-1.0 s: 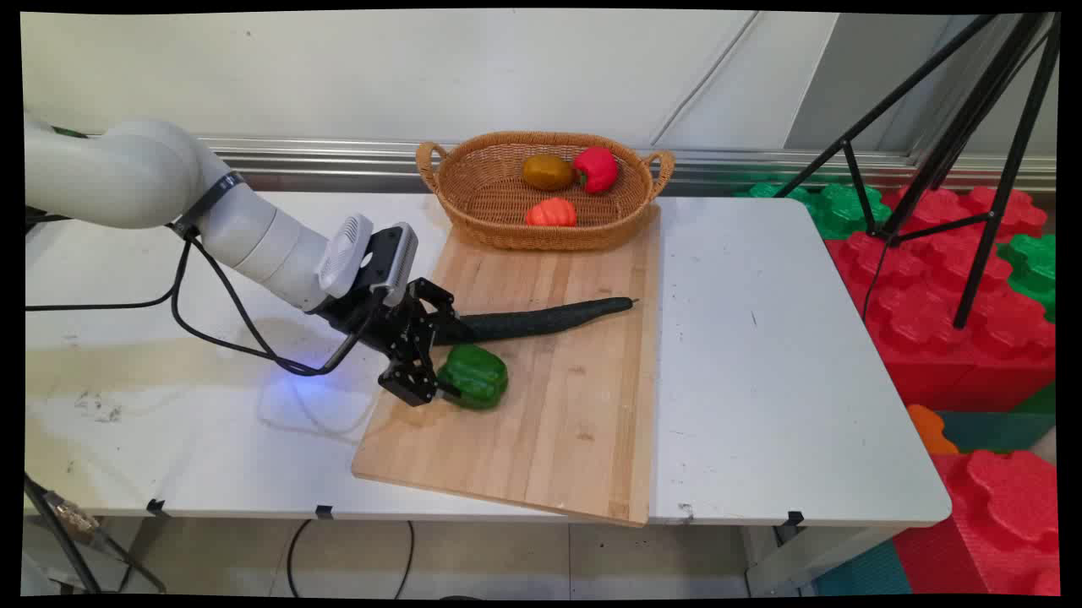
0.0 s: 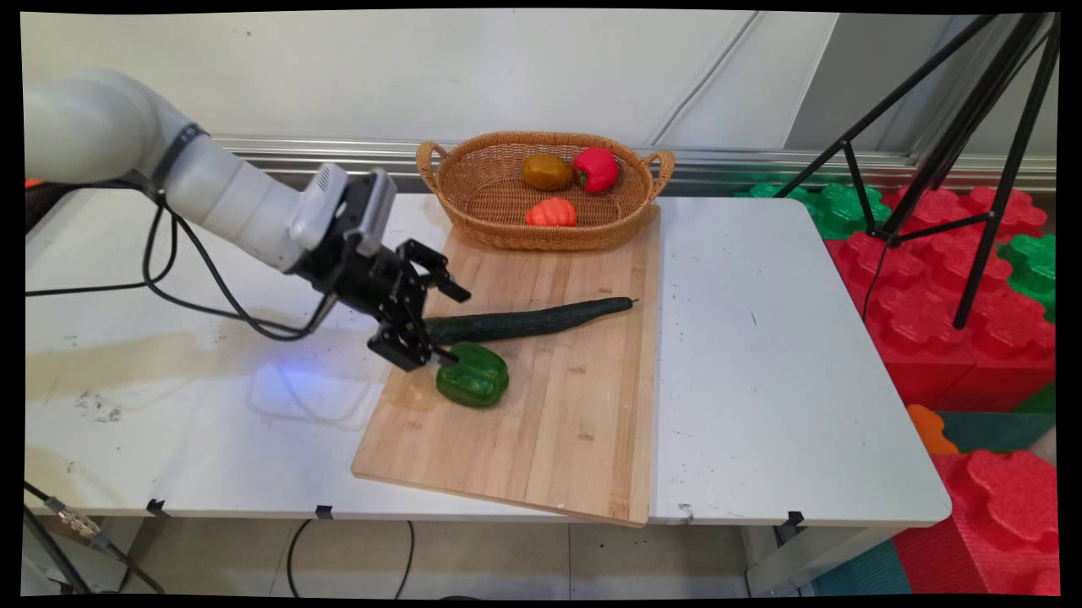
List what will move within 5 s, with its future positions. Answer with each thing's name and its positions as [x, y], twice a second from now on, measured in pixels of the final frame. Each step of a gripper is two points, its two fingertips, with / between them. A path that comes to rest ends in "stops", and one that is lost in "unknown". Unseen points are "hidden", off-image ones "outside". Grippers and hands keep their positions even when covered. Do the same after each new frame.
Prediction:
black two-finger gripper: [458, 360]/[470, 297] [444, 319]/[454, 256] [428, 258]/[435, 196] [433, 213]/[438, 152] [450, 191]/[453, 130] [473, 181]/[473, 122] [489, 182]/[490, 125] [505, 184]/[508, 130] [517, 189]/[522, 136] [524, 192]/[535, 140] [535, 194]/[549, 147]

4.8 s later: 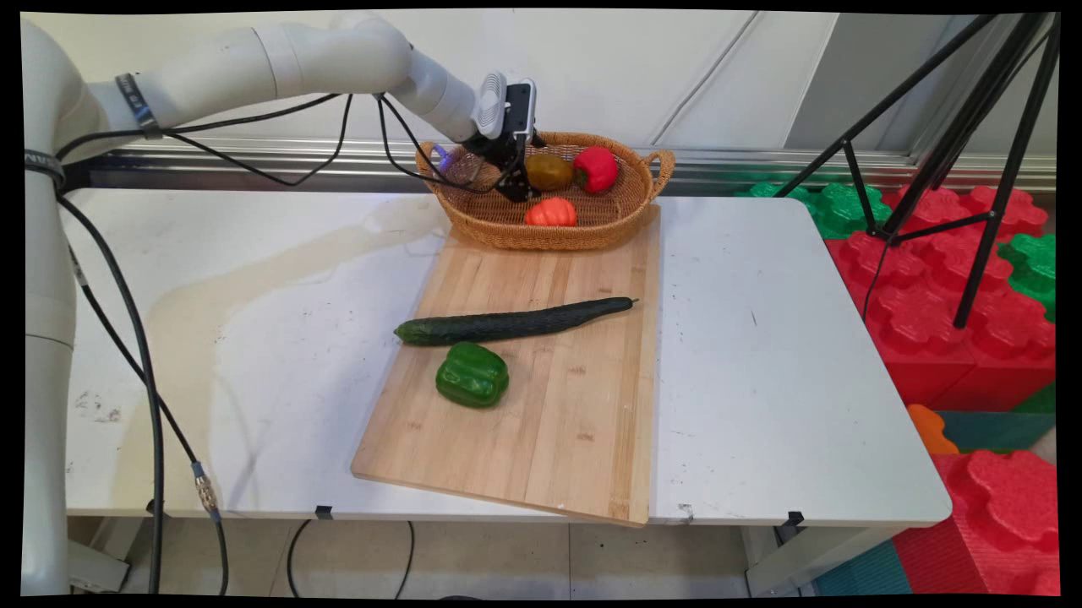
brown kiwi fruit: [548, 172] [551, 171] [555, 169] [548, 160] [531, 149] [509, 151] [492, 174] [495, 228] [516, 286] [537, 336] [553, 358]
black two-finger gripper: [531, 196]/[544, 144] [542, 191]/[556, 151] [548, 186]/[559, 151] [539, 176]/[551, 141] [523, 165]/[534, 128] [504, 167]/[512, 129] [490, 191]/[495, 151] [493, 243]/[500, 201] [514, 301]/[521, 258] [537, 351]/[544, 311] [551, 373]/[560, 333]

